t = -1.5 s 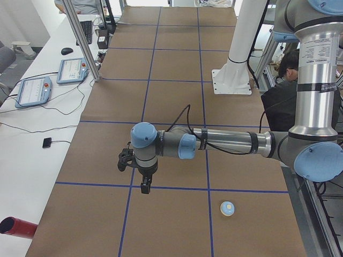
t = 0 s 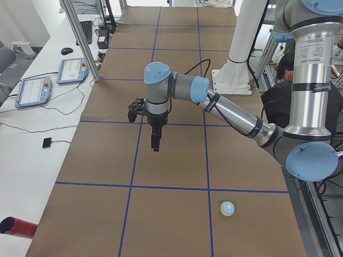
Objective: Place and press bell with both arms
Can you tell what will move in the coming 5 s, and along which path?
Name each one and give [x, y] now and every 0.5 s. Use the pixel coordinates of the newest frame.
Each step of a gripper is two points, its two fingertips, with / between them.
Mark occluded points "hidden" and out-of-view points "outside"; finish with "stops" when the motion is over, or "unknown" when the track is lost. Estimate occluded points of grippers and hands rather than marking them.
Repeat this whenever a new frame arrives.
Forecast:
robot's left gripper: [156, 151]/[159, 136] [176, 126]/[170, 115] [192, 125]/[180, 120] [201, 143]/[185, 141] [210, 165]/[192, 164] [222, 188]/[203, 186] [228, 199]/[210, 197] [233, 199]/[214, 197] [235, 202]/[216, 200] [238, 205]/[220, 203] [240, 208]/[221, 205]

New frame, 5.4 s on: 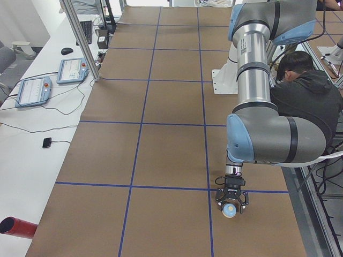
small blue bell: [229, 210] [231, 211] [234, 210] [238, 209] [238, 199] [209, 172] [179, 145] [152, 116] [149, 95] [149, 79] [151, 75]
robot's left gripper: [240, 214]/[221, 211] [240, 215]/[222, 212] [239, 219]/[226, 217] [245, 216]/[230, 214] [245, 204]/[231, 204] [206, 178]/[195, 177] [173, 151]/[165, 148] [152, 122]/[147, 118] [142, 97]/[142, 91] [146, 81]/[147, 75] [149, 76]/[151, 71]

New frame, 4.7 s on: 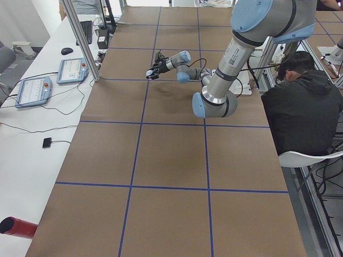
robot's left gripper: [147, 77]/[149, 71] [149, 78]/[152, 73] [149, 80]/[152, 75] [148, 75]/[152, 67] [137, 74]/[141, 67] [121, 98]/[127, 91] [116, 125]/[124, 115] [122, 137]/[130, 127] [125, 142]/[134, 131] stops
robot's right gripper: [170, 3]/outside [169, 3]/outside [169, 3]/outside [168, 3]/outside [163, 3]/outside [151, 17]/[151, 12] [146, 33]/[148, 28] [148, 50]/[149, 49] [149, 62]/[149, 62] [151, 68]/[151, 68] [152, 73]/[152, 73]

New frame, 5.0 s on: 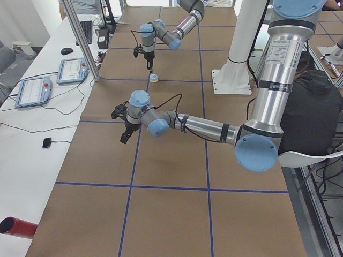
robot's left gripper: [125, 142]/[134, 131] [125, 142]/[134, 131] [124, 142]/[133, 131] [124, 142]/[133, 131] [122, 147]/[132, 135] [116, 162]/[128, 149] [120, 175]/[131, 160] [128, 187]/[140, 170] [139, 191]/[149, 173] [140, 193]/[148, 174] [143, 191]/[149, 171]
robot's right gripper: [152, 73]/[152, 73] [152, 74]/[152, 74] [152, 75]/[152, 75] [150, 73]/[150, 73] [149, 62]/[150, 58] [151, 42]/[151, 36] [157, 30]/[156, 24] [164, 17]/[163, 13] [167, 13]/[166, 9] [172, 6]/[172, 2] [176, 4]/[175, 0]

